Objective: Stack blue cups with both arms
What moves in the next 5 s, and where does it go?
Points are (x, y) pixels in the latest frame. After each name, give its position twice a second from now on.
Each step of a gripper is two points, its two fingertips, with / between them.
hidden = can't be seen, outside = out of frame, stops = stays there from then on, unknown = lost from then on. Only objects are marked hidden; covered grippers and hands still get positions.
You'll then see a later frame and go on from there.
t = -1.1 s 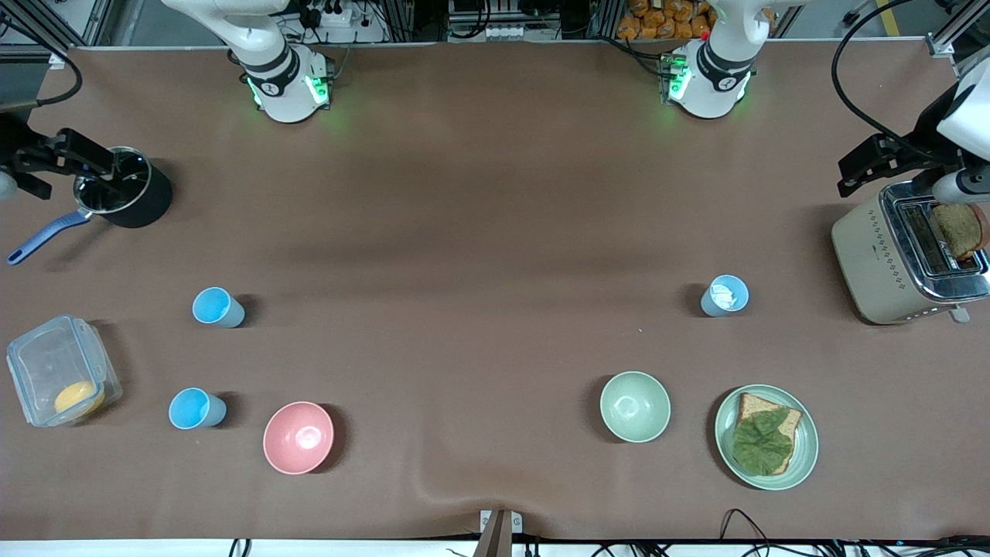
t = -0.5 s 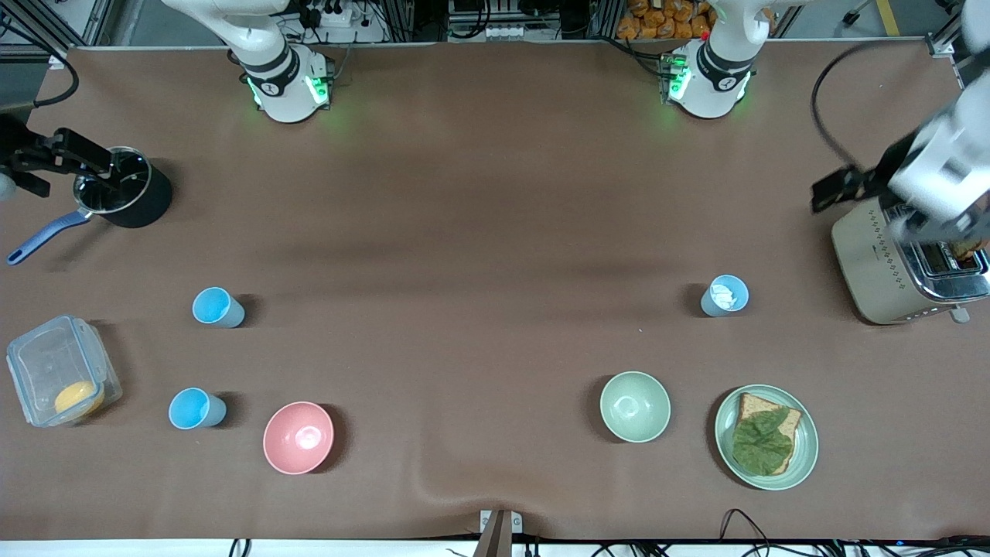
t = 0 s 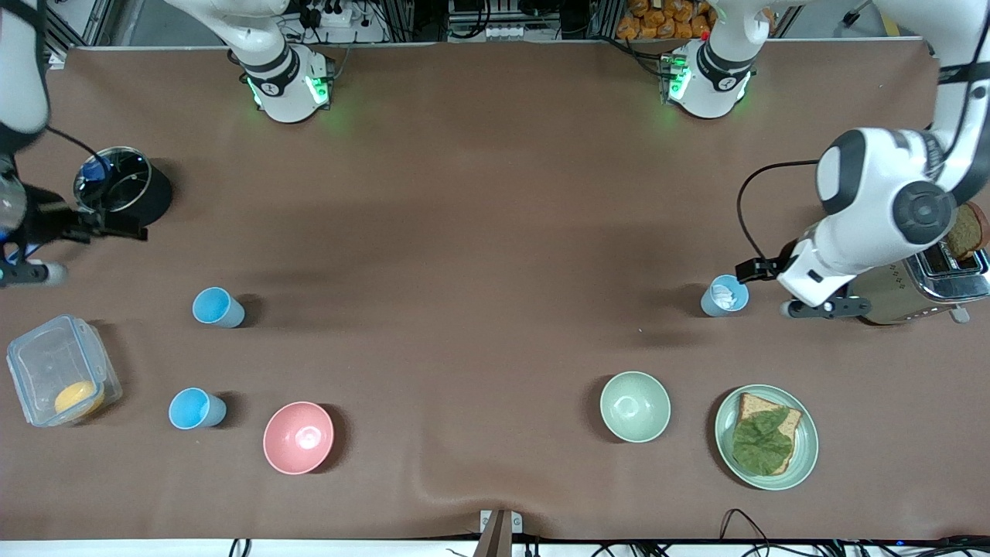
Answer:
blue cup: (218, 308) (218, 308) (218, 308) (218, 308) (218, 304) (206, 303) (236, 294) (305, 284) (392, 273) (471, 246) (479, 242)
pale blue cup with white contents: (724, 296) (724, 296) (724, 296) (708, 297) (584, 272) (495, 246) (477, 251) stops
robot's left gripper: (743, 280)/(789, 277) (726, 290)/(767, 287) (729, 293)/(751, 292) (728, 296)/(729, 296) (604, 273)/(605, 272) (508, 240)/(509, 239) (489, 244)/(490, 244) (479, 262)/(506, 252) (561, 270)/(604, 248) (703, 248)/(756, 226) (792, 209)/(851, 195)
robot's right gripper: (90, 236)/(144, 233) (117, 283)/(162, 286) (148, 297)/(190, 298) (172, 302)/(212, 303) (192, 304)/(208, 304) (189, 304)/(190, 304) (217, 299)/(219, 299) (290, 286)/(292, 286) (382, 274)/(383, 274) (460, 238)/(462, 239) (465, 235)/(467, 235)

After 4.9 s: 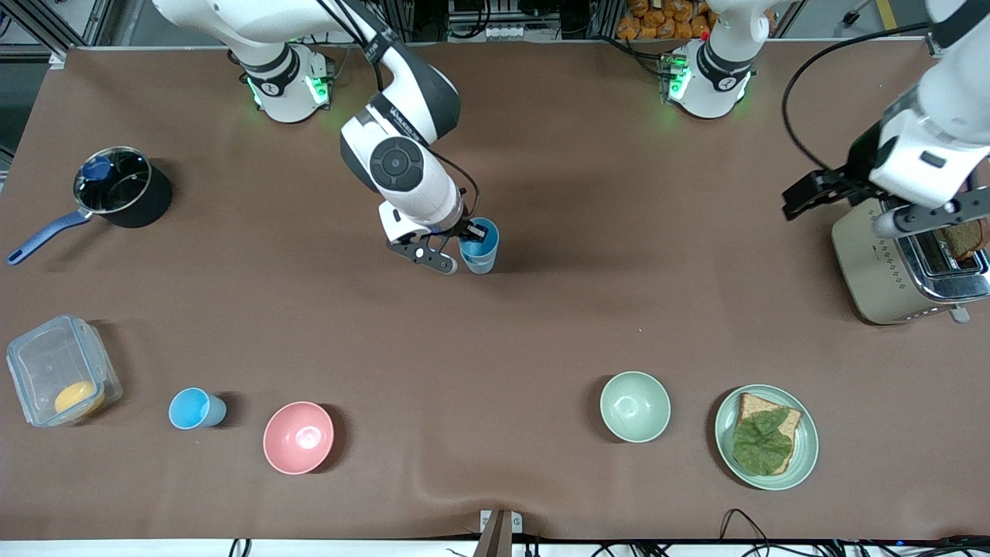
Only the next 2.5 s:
robot's left gripper: (789, 214)/(847, 200) (792, 192)/(853, 180) (790, 187)/(851, 175) (824, 179)/(887, 169) (835, 177)/(899, 166) (835, 177)/(899, 165)
robot's right gripper: (466, 234)/(467, 235) (465, 237)/(466, 238) (448, 235)/(472, 245) (321, 274)/(367, 281) (193, 267)/(246, 265) (107, 229)/(167, 223)

